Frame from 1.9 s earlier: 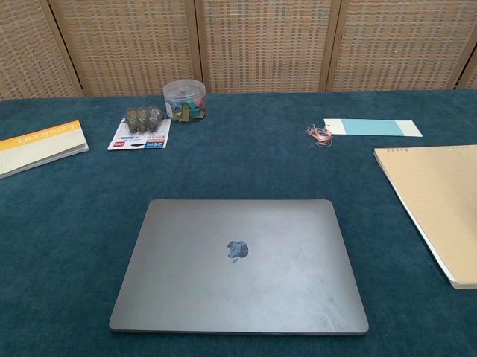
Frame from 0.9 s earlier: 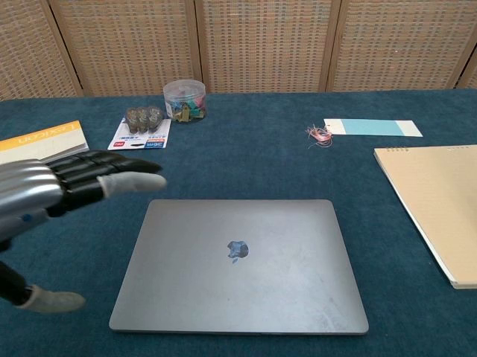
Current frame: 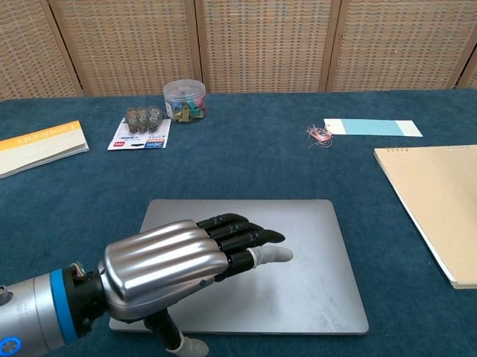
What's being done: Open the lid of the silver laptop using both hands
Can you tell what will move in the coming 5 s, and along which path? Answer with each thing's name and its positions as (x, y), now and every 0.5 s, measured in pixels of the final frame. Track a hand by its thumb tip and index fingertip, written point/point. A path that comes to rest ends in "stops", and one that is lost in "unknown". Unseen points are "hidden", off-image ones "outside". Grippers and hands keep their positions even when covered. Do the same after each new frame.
silver laptop: (239, 266) (239, 266) (239, 266) (241, 261) (244, 249) (248, 231) (251, 214) (252, 200) (241, 199) stops
left robot hand: (207, 350)/(292, 255) (228, 341)/(305, 248) (234, 340)/(309, 248) (236, 329)/(308, 241) (243, 307)/(309, 228) (246, 274)/(302, 212) (247, 246)/(295, 188) (240, 199)/(278, 144) (221, 177)/(256, 123) (216, 174)/(255, 122) (222, 165)/(260, 114)
right robot hand: outside outside outside outside outside outside outside outside outside (469, 218)/(401, 195) (408, 230)/(341, 230)

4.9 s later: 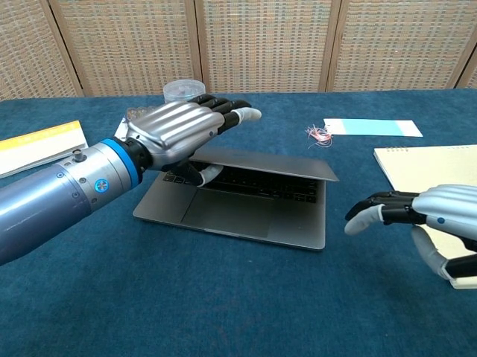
silver laptop: (238, 197) (238, 197) (238, 196) (238, 196) (238, 195) (241, 178) (242, 165) (243, 155) (245, 149) stops
left robot hand: (222, 166)/(261, 115) (221, 162)/(259, 111) (221, 160)/(257, 108) (221, 158)/(256, 106) (220, 152)/(255, 100) (222, 119)/(254, 68) (208, 93)/(235, 43) (198, 71)/(223, 23) (198, 60)/(221, 13) (196, 53)/(216, 8) (186, 35)/(204, 0)
right robot hand: (415, 230)/(347, 231) (380, 233)/(316, 225) (352, 233)/(295, 221) (336, 231)/(288, 223) (325, 231)/(286, 231) (323, 237)/(283, 237) (319, 238)/(281, 240) (317, 239)/(279, 242) (317, 238)/(279, 242) (320, 237)/(282, 242) (322, 227)/(281, 232)

